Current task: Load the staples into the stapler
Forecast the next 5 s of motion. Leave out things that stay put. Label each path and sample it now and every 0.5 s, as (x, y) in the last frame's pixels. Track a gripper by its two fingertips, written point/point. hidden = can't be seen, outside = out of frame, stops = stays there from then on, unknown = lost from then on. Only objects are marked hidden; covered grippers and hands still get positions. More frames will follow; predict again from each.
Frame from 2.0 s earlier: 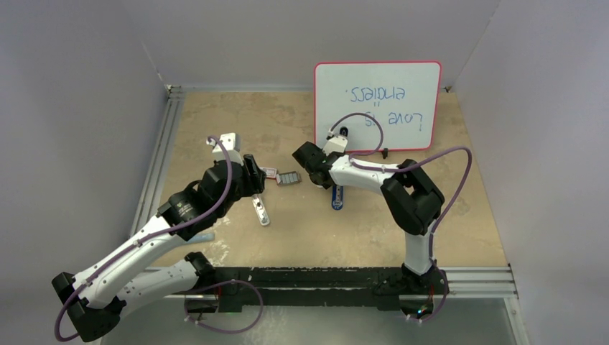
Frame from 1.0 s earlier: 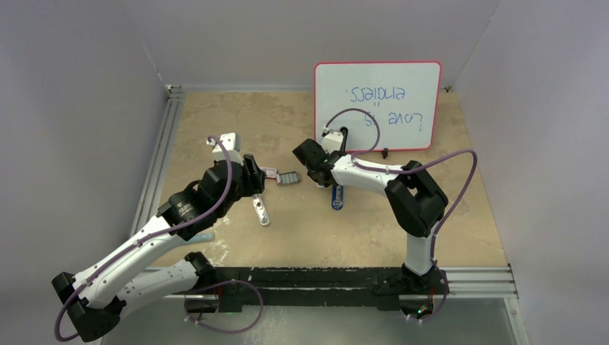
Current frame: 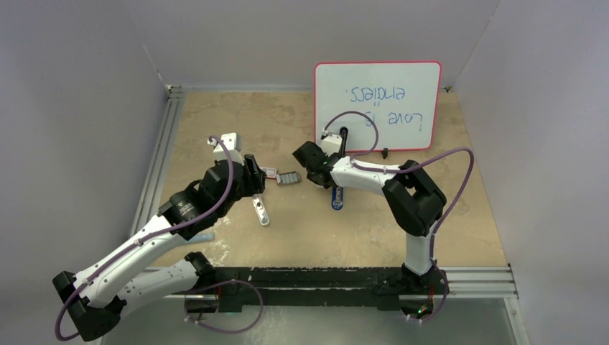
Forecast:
robot's right gripper: (317, 173)/(322, 174) (317, 173)/(323, 174) (317, 170)/(322, 172) (318, 170)/(323, 171) (319, 174)/(324, 175) (314, 164)/(320, 165) (286, 173)/(288, 173) (281, 177)/(286, 175) (276, 178)/(283, 176) (279, 177)/(282, 176) (280, 173)/(282, 172)

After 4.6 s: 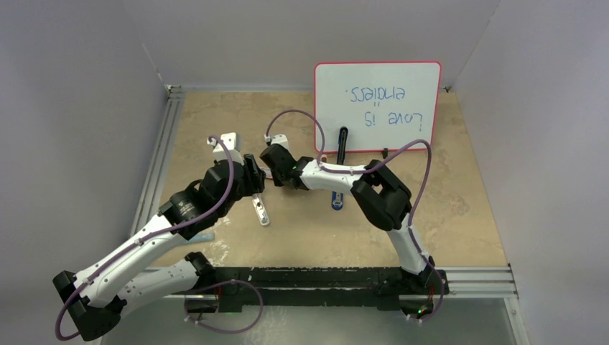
robot's right gripper: (279, 177)/(282, 176) (279, 171)/(282, 170) (285, 165)/(288, 164) (293, 166)/(295, 166) (298, 184)/(301, 184) (288, 172)/(295, 170) (285, 178)/(292, 175) (284, 178)/(289, 176) (281, 177)/(287, 174) (283, 176)/(285, 175) (286, 178)/(288, 178)

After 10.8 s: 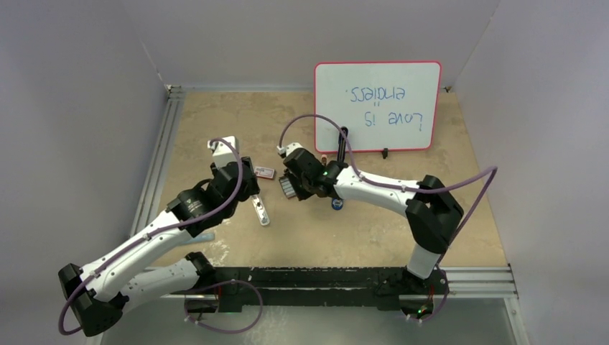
robot's left gripper: (239, 178)/(255, 176) (240, 178)/(255, 176) (241, 179)/(256, 176) (243, 179)/(258, 177) (243, 179)/(258, 177) (243, 179)/(258, 177) (243, 179)/(258, 177) (243, 179)/(258, 177) (240, 176)/(255, 173) (223, 148)/(239, 144) (221, 150)/(237, 147)
robot's right gripper: (298, 193)/(301, 191) (301, 217)/(305, 213) (301, 211)/(312, 207) (304, 214)/(315, 211) (305, 220)/(315, 217) (304, 221)/(311, 219) (304, 220)/(310, 218) (306, 219)/(309, 218) (290, 199)/(293, 198) (263, 199)/(266, 198) (256, 209)/(259, 208)

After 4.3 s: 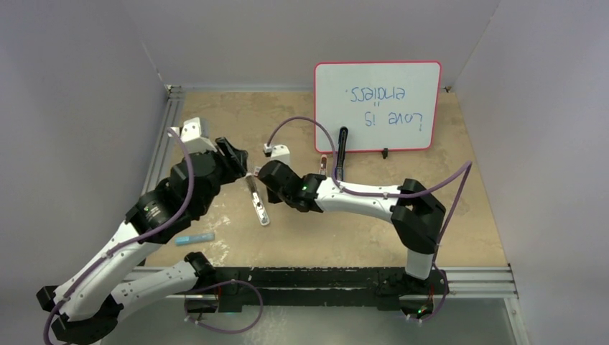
robot's left gripper: (230, 155)/(246, 151) (221, 149)/(237, 145) (220, 151)/(236, 147) (220, 151)/(236, 147) (219, 151)/(235, 147) (218, 152)/(235, 148) (218, 152)/(235, 148) (216, 155)/(232, 151) (211, 161)/(226, 155) (221, 179)/(236, 172) (247, 217)/(255, 213)
robot's right gripper: (269, 191)/(272, 190) (258, 209)/(261, 207) (258, 208)/(260, 206) (259, 207)/(261, 206) (260, 209)/(262, 208) (257, 211)/(263, 208) (257, 206)/(263, 204) (246, 190)/(267, 183) (239, 176)/(254, 171) (246, 177)/(254, 174) (259, 172)/(266, 169)

